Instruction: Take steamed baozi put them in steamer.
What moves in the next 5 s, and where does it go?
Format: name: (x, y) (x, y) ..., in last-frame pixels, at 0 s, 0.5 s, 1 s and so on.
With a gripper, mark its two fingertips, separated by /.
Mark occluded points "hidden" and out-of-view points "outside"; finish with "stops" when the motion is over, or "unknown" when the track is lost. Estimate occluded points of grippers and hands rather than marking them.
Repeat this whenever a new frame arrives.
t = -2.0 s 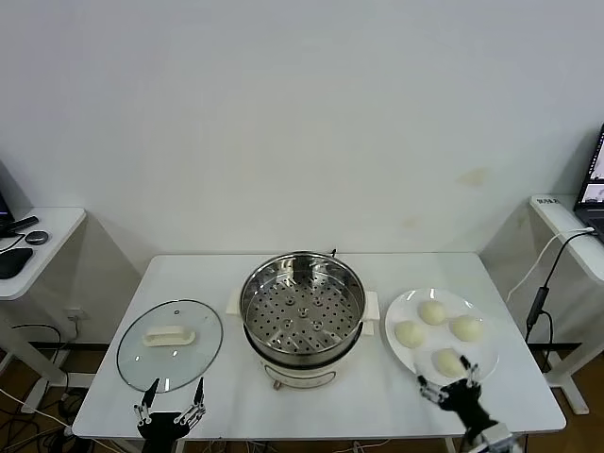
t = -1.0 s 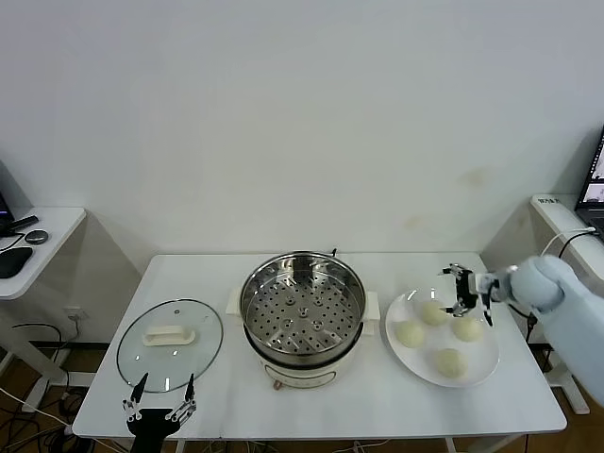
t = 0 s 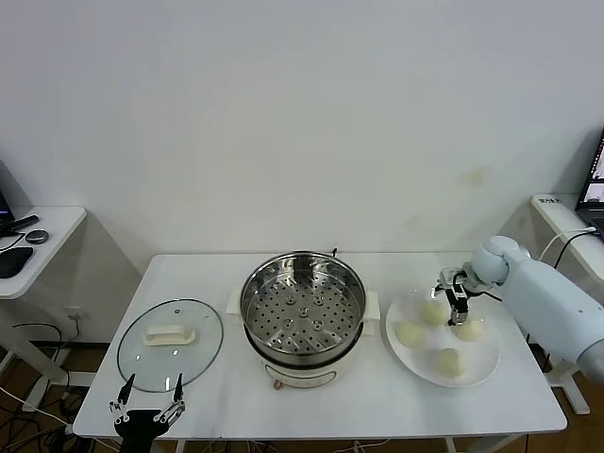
white steamed bun: (433, 312) (433, 312) (435, 310) (424, 275) (366, 243) (305, 268) (298, 279) stops
robot's left gripper: (134, 374)/(179, 374) (132, 375)/(178, 375) (131, 372)/(177, 372) (133, 366)/(178, 367) (128, 364)/(174, 364) (118, 365)/(164, 364) (111, 364)/(158, 362) (108, 364)/(155, 361) (104, 359)/(152, 357) (96, 356)/(145, 354) (87, 355)/(137, 353)
robot's right gripper: (434, 296)/(444, 325) (430, 300)/(438, 325) (432, 302)/(438, 318) (426, 272)/(432, 287) (360, 235)/(369, 251) (297, 265)/(313, 274) (290, 279)/(308, 283) (286, 279)/(318, 284) (302, 252)/(334, 272) (385, 259)/(405, 291) (415, 289)/(430, 321)

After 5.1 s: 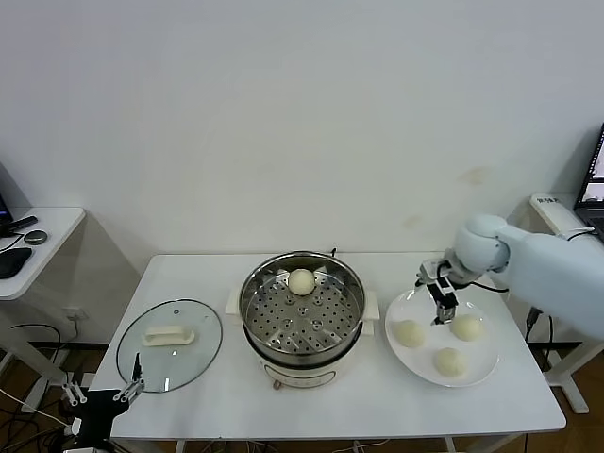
white steamed bun: (409, 333) (409, 333) (408, 333) (412, 325) (397, 285) (358, 272) (313, 287) (269, 301) stops
robot's left gripper: (85, 356)/(136, 353) (83, 358)/(134, 356) (81, 359)/(133, 357) (81, 358)/(132, 356) (91, 350)/(141, 349) (93, 343)/(143, 343) (89, 344)/(139, 343) (85, 344)/(135, 342) (88, 341)/(138, 339) (94, 343)/(143, 342) (89, 347)/(138, 346)
robot's right gripper: (416, 293)/(431, 324) (409, 309)/(422, 340) (403, 320)/(413, 344) (408, 321)/(413, 337) (405, 275)/(411, 293) (335, 253)/(340, 274) (286, 273)/(289, 292) (268, 290)/(271, 314) (283, 272)/(289, 307) (377, 275)/(392, 310) (437, 310)/(456, 344)

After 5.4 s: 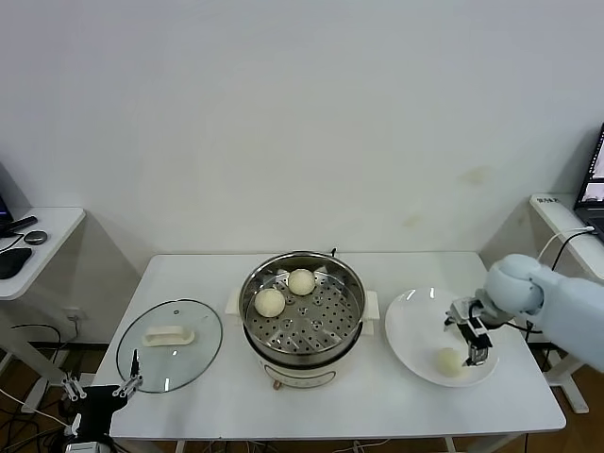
white steamed bun: (449, 361) (449, 359) (449, 352) (433, 316) (362, 275) (303, 308) (294, 327) stops
robot's left gripper: (84, 351)/(134, 350) (84, 353)/(134, 352) (82, 353)/(133, 351) (82, 346)/(132, 344) (83, 343)/(134, 341) (74, 345)/(126, 342) (72, 346)/(124, 342) (70, 345)/(122, 341) (75, 339)/(127, 336) (89, 339)/(139, 339) (88, 344)/(138, 343)
robot's right gripper: (445, 330)/(461, 364) (441, 342)/(454, 374) (442, 349)/(449, 366) (437, 307)/(444, 323) (351, 266)/(363, 282) (293, 309)/(311, 318) (283, 328)/(306, 333) (273, 320)/(312, 328) (330, 267)/(360, 294) (429, 273)/(444, 307) (468, 297)/(478, 330)

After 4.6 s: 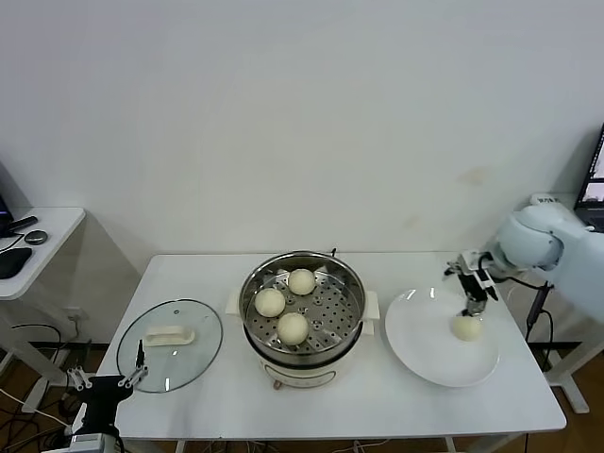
white steamed bun: (466, 327) (466, 327) (466, 327) (465, 324) (435, 281) (366, 265) (331, 285) (325, 298) stops
robot's left gripper: (89, 341)/(139, 340) (88, 344)/(137, 343) (85, 345)/(135, 344) (83, 346)/(133, 344) (90, 340)/(140, 339) (92, 332)/(142, 333) (84, 333)/(135, 332) (81, 334)/(132, 332) (81, 334)/(132, 332) (79, 330)/(131, 328) (84, 334)/(136, 334)
robot's right gripper: (441, 279)/(454, 313) (469, 300)/(479, 332) (466, 310)/(473, 339) (464, 318)/(467, 334) (442, 281)/(445, 297) (366, 251)/(368, 270) (330, 279)/(333, 297) (325, 291)/(328, 309) (322, 281)/(325, 315) (324, 258)/(321, 295) (347, 212)/(324, 246)

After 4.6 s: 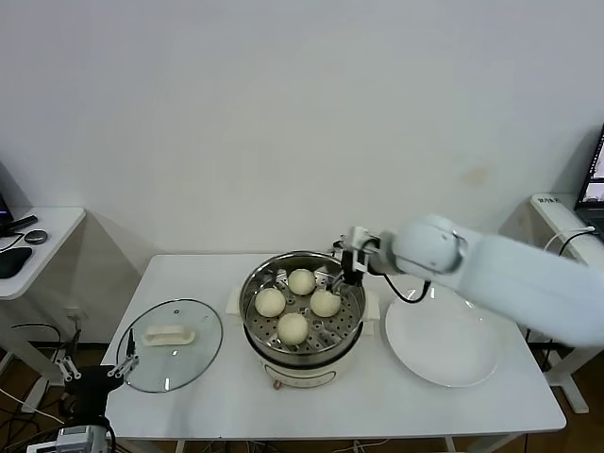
glass lid with white handle: (170, 345) (170, 345) (170, 345) (170, 345) (170, 345) (170, 344) (164, 339) (149, 333) (141, 320) (185, 291) (257, 289)
robot's left gripper: (78, 330)/(130, 329) (87, 336)/(139, 335) (84, 333)/(134, 339) (130, 328)/(147, 349) (158, 317)/(163, 339) (163, 306)/(166, 328) (167, 308)/(169, 319) (162, 311)/(163, 313) (122, 290)/(124, 293) (173, 249)/(175, 252) (256, 250)/(257, 253)
robot's right gripper: (326, 250)/(319, 287) (356, 212)/(330, 244) (440, 280)/(401, 296) (519, 322)/(472, 324) (522, 340)/(475, 340) (519, 349)/(472, 348) (510, 353)/(464, 354) (500, 354)/(454, 356) (478, 355)/(435, 360) (450, 360)/(410, 367) (431, 363)/(392, 372)

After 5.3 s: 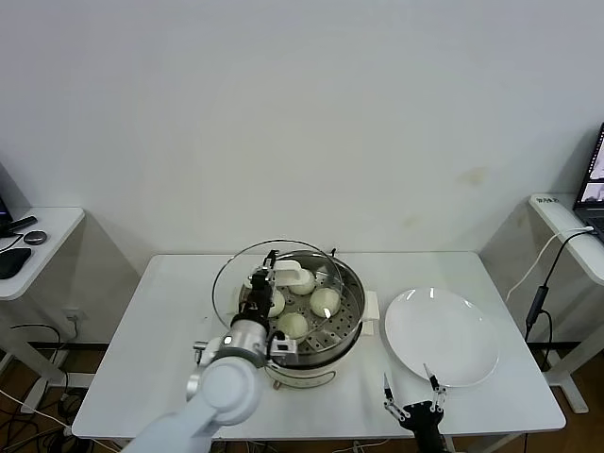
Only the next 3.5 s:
glass lid with white handle: (277, 291) (292, 297) (297, 299) (302, 302) stops
robot's left gripper: (272, 252)/(273, 256) (289, 258)/(290, 262) (298, 262)/(298, 265) (301, 265)/(301, 268) (295, 260)/(298, 275) (256, 274)/(288, 301) (198, 335)/(242, 342) (161, 382)/(203, 381)
robot's right gripper: (429, 363)/(390, 372) (427, 363)/(389, 372) (429, 363)/(390, 372) (429, 363)/(390, 373) (429, 364)/(390, 374) (428, 365)/(390, 375) (428, 370)/(390, 382) (427, 378)/(389, 389)

